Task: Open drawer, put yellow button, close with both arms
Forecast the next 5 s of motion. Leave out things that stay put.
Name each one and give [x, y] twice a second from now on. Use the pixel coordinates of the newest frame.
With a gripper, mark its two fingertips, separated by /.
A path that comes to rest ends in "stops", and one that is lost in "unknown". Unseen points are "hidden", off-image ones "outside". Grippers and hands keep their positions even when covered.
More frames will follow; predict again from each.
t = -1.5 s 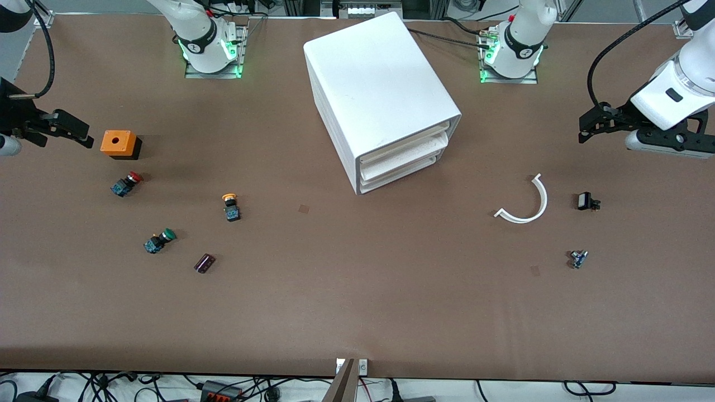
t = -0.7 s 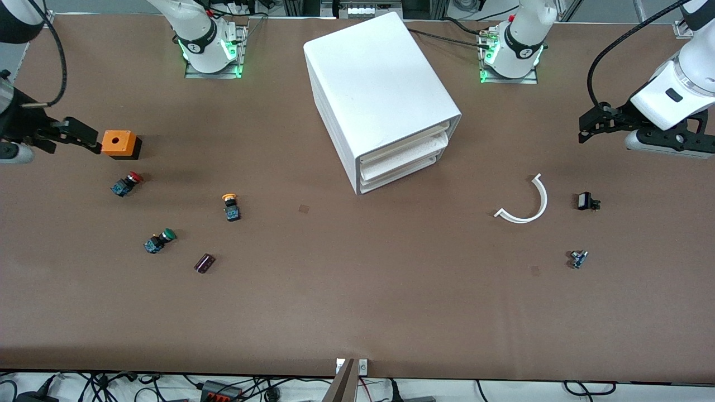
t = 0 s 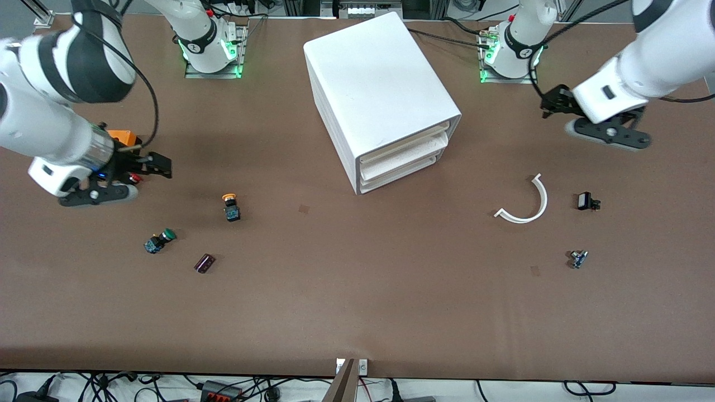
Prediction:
yellow push button: [231, 207] [231, 207] [231, 207] [231, 207] [231, 207] [231, 209] [230, 211] [229, 213] [273, 201] [322, 187] [375, 173]
white drawer: [401, 145] [401, 145] [401, 145] [401, 145] [401, 145] [405, 151] [409, 158] [414, 166] [416, 167] stops
robot's left gripper: [546, 115]/[587, 125] [496, 106]/[523, 124] [463, 127]/[479, 148] [441, 137]/[447, 158] [430, 127]/[433, 143] [426, 132]/[427, 135] [435, 156]/[435, 159] [448, 179]/[449, 183] [478, 187]/[485, 205] [545, 183]/[572, 205] [599, 213]/[643, 233]
robot's right gripper: [130, 180]/[168, 175] [186, 204]/[218, 198] [204, 210]/[234, 203] [211, 211]/[239, 204] [214, 211]/[242, 203] [216, 210]/[241, 203] [223, 208]/[237, 204] [220, 215]/[233, 211] [232, 228]/[247, 222] [283, 208]/[300, 199] [365, 175]/[380, 166]

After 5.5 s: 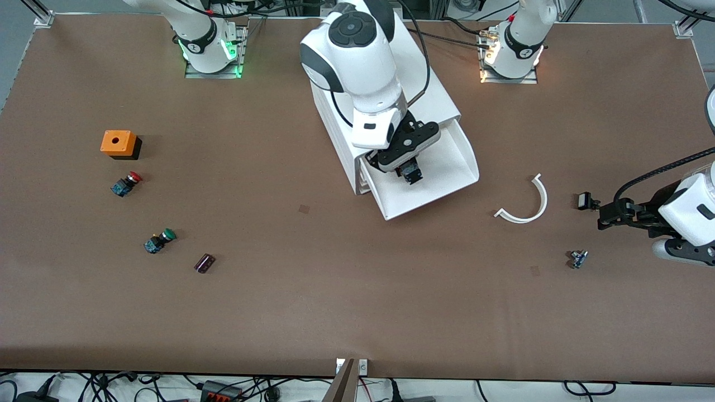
white drawer: [419, 169] [419, 169] [419, 169] [419, 169] [419, 169] [419, 169] [419, 169] [419, 169] [418, 167] [406, 151] [401, 145]
robot's left gripper: [600, 225]/[647, 233] [601, 225]/[647, 233] [598, 221]/[645, 229] [598, 221]/[645, 229] [591, 212]/[636, 219] [570, 192]/[610, 198] [521, 211]/[559, 211] [457, 225]/[490, 218] [419, 212]/[450, 201] [407, 171]/[439, 163] [399, 161]/[431, 154]
robot's right gripper: [399, 175]/[413, 166] [407, 172]/[420, 164] [401, 176]/[414, 168] [392, 178]/[422, 162] [383, 175]/[418, 159] [283, 207]/[323, 198] [185, 228]/[225, 226] [132, 233]/[171, 235] [68, 207]/[109, 213] [33, 175]/[77, 179] [33, 158]/[78, 160]

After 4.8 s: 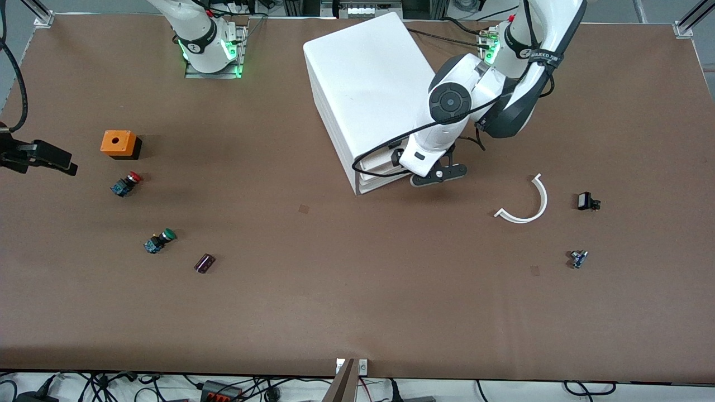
robot's left gripper: [402, 163]/[433, 156] [398, 158]/[429, 151] [404, 164]/[437, 158] [487, 194]/[526, 194] [580, 186]/[624, 194] [602, 151]/[648, 158] [595, 151]/[639, 159] [593, 147]/[637, 155] stops
robot's right gripper: [28, 168]/[74, 170] [43, 146]/[86, 148] [53, 137]/[95, 139] stops

